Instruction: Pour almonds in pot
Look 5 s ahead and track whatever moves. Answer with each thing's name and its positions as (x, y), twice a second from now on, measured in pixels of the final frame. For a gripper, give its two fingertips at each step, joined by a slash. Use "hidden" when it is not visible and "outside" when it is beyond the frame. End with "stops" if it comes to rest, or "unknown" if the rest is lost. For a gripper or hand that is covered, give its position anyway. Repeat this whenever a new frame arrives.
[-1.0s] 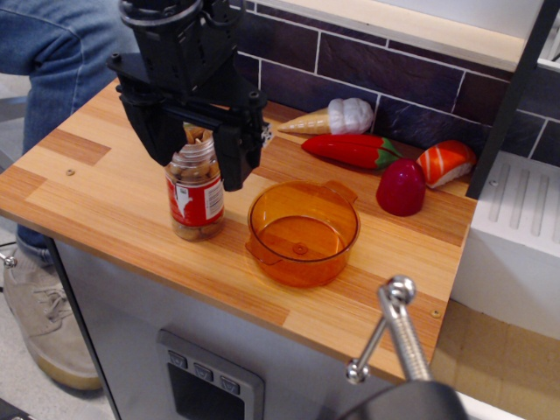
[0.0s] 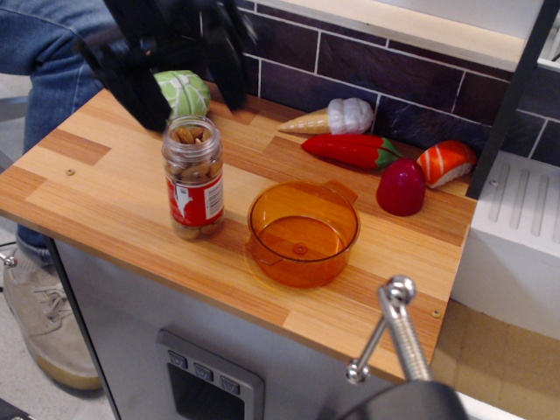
clear almond jar with red label: (194, 180) (194, 180) (194, 180) (194, 180) (190, 188) (196, 192) (237, 148) (270, 146) (297, 157) (310, 141) (318, 125)
black two-finger gripper: (157, 129)/(236, 107) (116, 111)/(184, 84) (95, 134)/(159, 103) (131, 168)/(194, 139) (153, 203)/(219, 178) (162, 211)/(225, 186) (206, 171)/(263, 146) (241, 159)/(298, 136) (271, 158)/(329, 142) (283, 135)/(341, 120) (291, 115)/(349, 104)

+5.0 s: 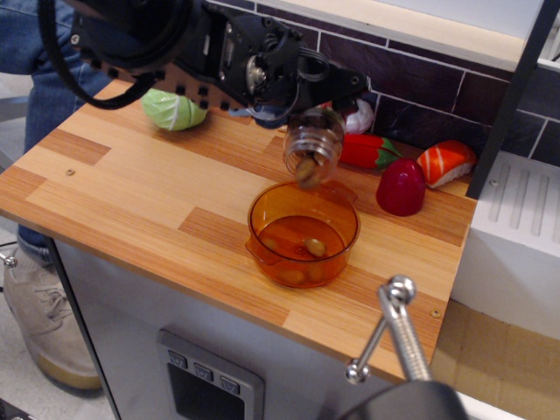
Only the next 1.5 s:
clear almond jar with red label: (318, 125) (326, 117) (340, 123) (334, 117)
black two-finger gripper: (291, 115)/(349, 104) (299, 107)/(357, 103) (313, 109)/(371, 111) (307, 105)/(367, 107)

